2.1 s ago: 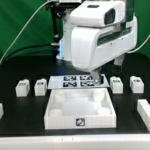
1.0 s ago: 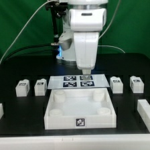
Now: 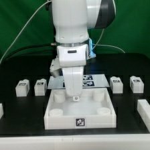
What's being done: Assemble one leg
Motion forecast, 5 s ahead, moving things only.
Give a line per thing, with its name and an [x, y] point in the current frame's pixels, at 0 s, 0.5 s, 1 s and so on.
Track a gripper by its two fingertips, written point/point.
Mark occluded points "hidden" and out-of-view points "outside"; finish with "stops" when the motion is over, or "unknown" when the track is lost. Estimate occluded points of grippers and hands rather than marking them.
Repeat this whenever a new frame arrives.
white square tabletop: [80, 109] [80, 110] [80, 111] [90, 114] [112, 118] [113, 120] stops
gripper: [76, 99]/[76, 90] [76, 95]/[76, 93] [76, 95]/[76, 94] [81, 98]/[81, 97] [102, 103]/[102, 102] [103, 105]/[102, 104] [102, 105]/[102, 103] [103, 110]/[101, 99] [103, 110]/[100, 99] [109, 88]/[111, 80] [134, 70]/outside

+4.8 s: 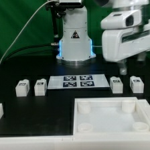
gripper: [123, 75]/[133, 69] [135, 69]/outside [128, 75]/[149, 71] [132, 74]/outside [129, 75]/[149, 72] [128, 75]/[149, 72] [128, 75]/[149, 72] [127, 71]/[148, 68] [131, 73]/outside [130, 75]/outside [128, 82]/[148, 80]

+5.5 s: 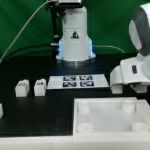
white table leg with tags: [138, 85] [138, 85] [138, 84] [135, 66] [134, 49] [131, 41] [132, 37] [135, 43] [146, 65] [144, 77] [141, 91]
gripper: [132, 83]/[145, 82] [134, 83]/[143, 82] [134, 83]/[143, 82] [131, 67]/[141, 65] [128, 41]/[139, 40] [123, 42]/[135, 41] [123, 35]/[136, 33] [125, 40]/[138, 38] [136, 63]/[149, 60] [135, 73]/[148, 71] [133, 89]/[147, 87]

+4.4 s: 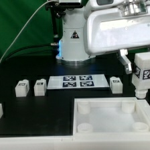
white table leg with tags: [145, 74] [142, 88] [141, 99] [142, 105] [143, 109] [142, 111] [142, 112] stops
gripper: [135, 71]/[148, 69] [135, 87]/[149, 85] [128, 97]/[142, 94] [131, 101]/[144, 99] [134, 105]/[147, 102] [133, 110]/[146, 108] [127, 112]/outside [124, 114]/outside [122, 103]/outside [132, 104]/outside [126, 113]/outside

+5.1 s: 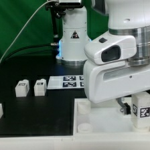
gripper: [126, 113]/outside [134, 110]/[148, 108] [133, 108]/[146, 111] [136, 107]/[143, 113] [133, 101]/outside [128, 108]/outside [133, 109]/outside [134, 107]/[148, 110] [134, 106]/[141, 112] [129, 105]/outside [123, 109]/outside

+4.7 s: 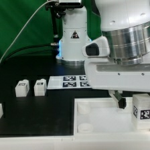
gripper: [126, 106]/outside [125, 110]/outside [133, 108]/[149, 108] [135, 106]/[145, 111] [135, 106]/[140, 112] [127, 105]/outside [136, 106]/outside [139, 106]/outside [135, 106]/[149, 110] [135, 103]/[139, 110] [133, 103]/[144, 113]

